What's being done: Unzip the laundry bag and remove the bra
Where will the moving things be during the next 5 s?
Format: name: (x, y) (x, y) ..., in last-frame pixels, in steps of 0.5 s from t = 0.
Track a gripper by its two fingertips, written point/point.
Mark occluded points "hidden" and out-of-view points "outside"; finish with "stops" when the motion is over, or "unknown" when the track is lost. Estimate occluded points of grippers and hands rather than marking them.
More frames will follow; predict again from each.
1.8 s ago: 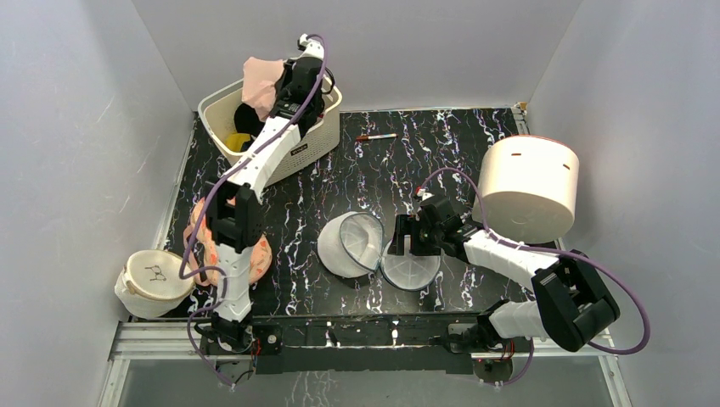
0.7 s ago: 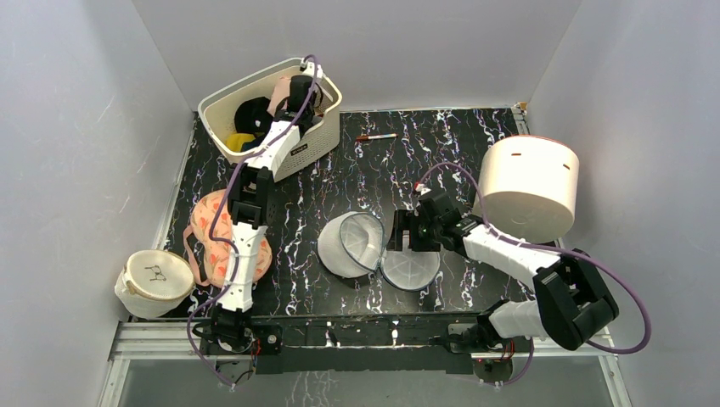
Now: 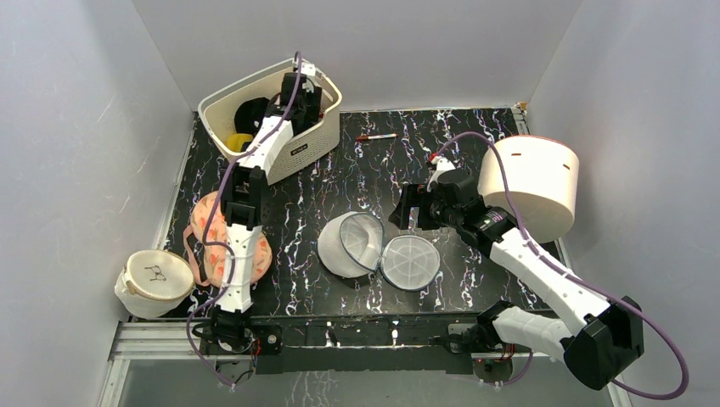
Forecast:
robot's left gripper: (293, 106)/(311, 109) (280, 122)/(311, 121) (295, 185)/(320, 183) (348, 215)/(372, 221) (404, 261)/(427, 288) (425, 276)/(436, 289) (430, 276)/(439, 286) (436, 279)/(439, 282) (426, 277)/(426, 277) (421, 247)/(421, 247) (416, 220)/(416, 220)
robot's right gripper: (391, 218)/(417, 216) (391, 217)/(417, 214) (394, 217)/(420, 213) (415, 189)/(445, 183) (447, 176)/(481, 169) (455, 172)/(490, 165) stops

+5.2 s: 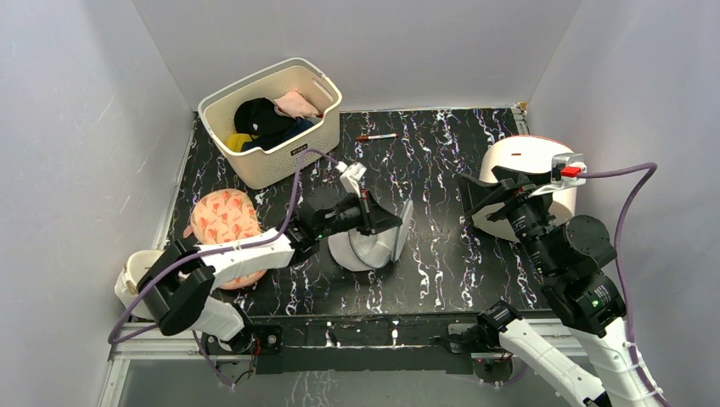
white mesh laundry bag: (369, 236) (362, 232) (355, 230) (348, 234) (348, 235) (349, 235) (356, 236) (358, 240) (352, 241) (343, 239) (343, 239)
robot's left gripper: (403, 221)/(403, 221) (364, 218)/(364, 218) (335, 220)/(335, 220) (329, 229)/(330, 229) (313, 217)/(336, 213) (330, 223)/(341, 225) (353, 233)/(353, 233) (340, 241)/(340, 241) (335, 242)/(342, 240) (314, 231)/(338, 227) (279, 138)/(313, 138)
robot's right gripper: (455, 173)/(490, 166) (440, 173)/(473, 165) (433, 173)/(465, 166) (429, 174)/(461, 166) (427, 182)/(458, 174) (430, 183)/(461, 175) (426, 184)/(457, 176) (420, 187)/(449, 179) (411, 191)/(439, 184) (406, 192)/(434, 185) (402, 181)/(435, 174)

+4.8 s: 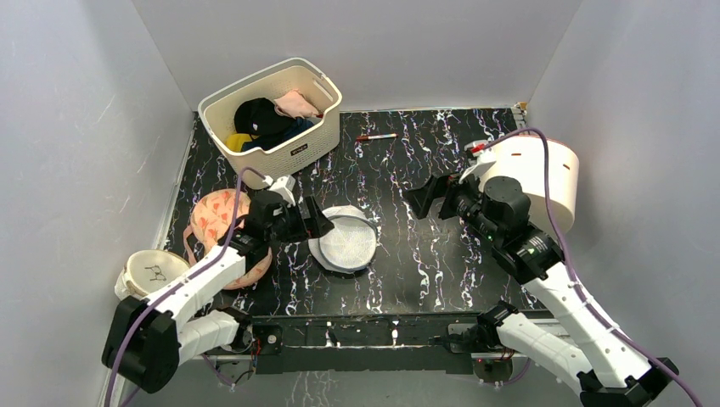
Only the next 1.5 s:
robot's left gripper: (308, 228)/(333, 224) (266, 112)/(303, 113) (202, 99)/(250, 97) (179, 107)/(229, 102)
robot's right gripper: (404, 192)/(433, 185) (405, 166)/(440, 160) (448, 97)/(490, 99) (486, 94)/(533, 98)

